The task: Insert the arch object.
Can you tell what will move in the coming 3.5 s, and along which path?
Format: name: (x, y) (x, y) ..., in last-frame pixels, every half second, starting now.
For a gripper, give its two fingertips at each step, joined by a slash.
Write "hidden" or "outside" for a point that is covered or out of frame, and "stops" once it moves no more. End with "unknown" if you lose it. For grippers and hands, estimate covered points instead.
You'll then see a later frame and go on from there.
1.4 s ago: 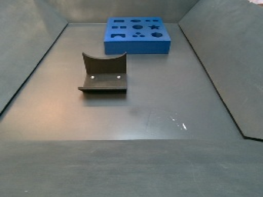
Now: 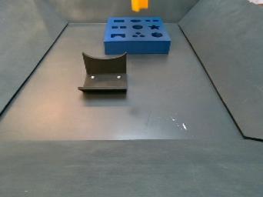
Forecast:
yellow arch peg: (140, 3) (132, 7) (124, 11) (118, 15) (118, 18) (117, 20) (117, 21) (118, 23)
robot gripper: outside outside outside (118, 9)/(119, 7) (118, 13)/(118, 11) (117, 16)/(117, 13) (117, 16)/(117, 14) (118, 20)/(118, 17)

